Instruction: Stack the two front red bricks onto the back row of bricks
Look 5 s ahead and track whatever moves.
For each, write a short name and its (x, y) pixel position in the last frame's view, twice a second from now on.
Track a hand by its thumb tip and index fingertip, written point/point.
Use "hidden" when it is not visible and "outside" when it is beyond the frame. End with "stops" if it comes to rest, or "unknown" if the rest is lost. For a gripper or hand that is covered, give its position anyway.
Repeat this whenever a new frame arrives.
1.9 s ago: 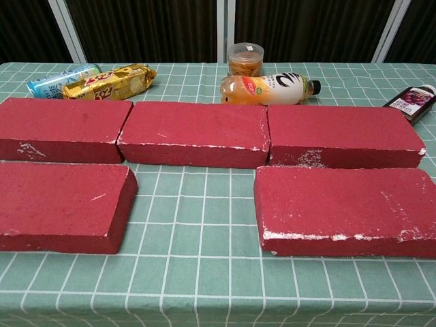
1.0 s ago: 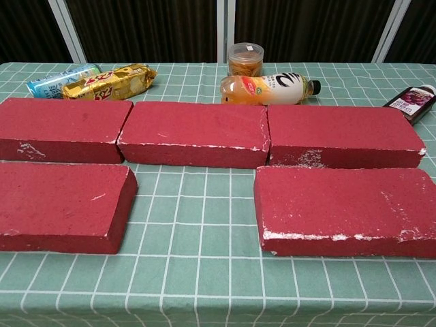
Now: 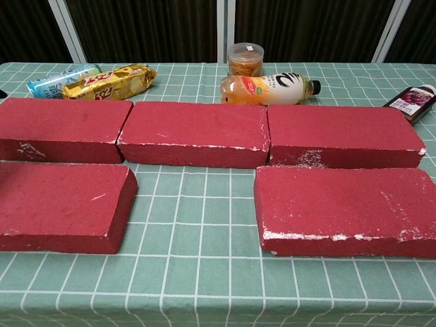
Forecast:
red brick: (54, 206) (54, 206) (54, 206) (54, 206) (55, 206) (53, 203) (47, 164) (63, 109) (99, 101) (104, 110) (107, 110)
left robot hand: (0, 184)/(7, 95) (24, 243)/(81, 142) (38, 251)/(93, 155) (43, 249)/(98, 159) (55, 247)/(107, 157) (53, 244)/(103, 151) (43, 206)/(94, 111) (68, 141)/(108, 57) (122, 122)/(154, 55) (130, 134)/(166, 73) (133, 134)/(168, 73)

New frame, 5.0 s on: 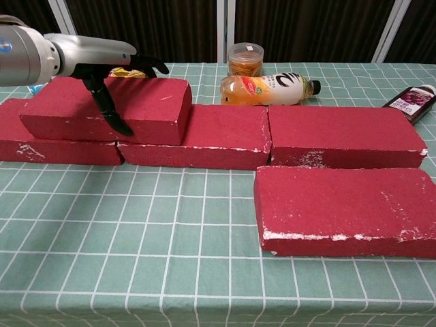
left robot hand: (133, 134)/(168, 73) (134, 135)/(170, 74) (133, 137)/(168, 76) (129, 140)/(166, 78) (130, 133)/(167, 70) (26, 143)/(44, 75) outside outside outside outside outside
right robot hand: outside outside outside outside outside outside (435, 181)/(424, 96) (435, 238)/(355, 146) (400, 258)/(328, 168) (386, 255)/(323, 164) (377, 253)/(317, 162)

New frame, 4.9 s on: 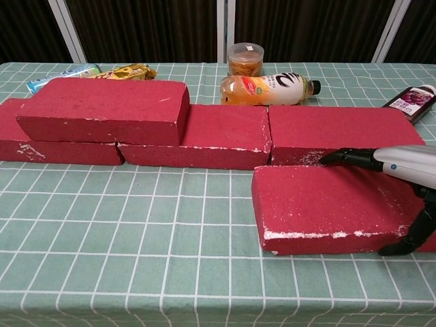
red brick with chipped white edge: (352, 209) (352, 209) (351, 206) (346, 128) (304, 83) (270, 103) (268, 110) (265, 112) (262, 112) (259, 114) (258, 115)
right robot hand: (379, 253)/(319, 161) (369, 253)/(312, 162) (366, 247)/(311, 153) (362, 170)/(312, 72) (313, 115)/(272, 34) (277, 128)/(238, 63) (274, 135)/(239, 71) (270, 137)/(236, 74) (267, 137)/(234, 74) (264, 138)/(232, 75) (263, 141)/(230, 78)

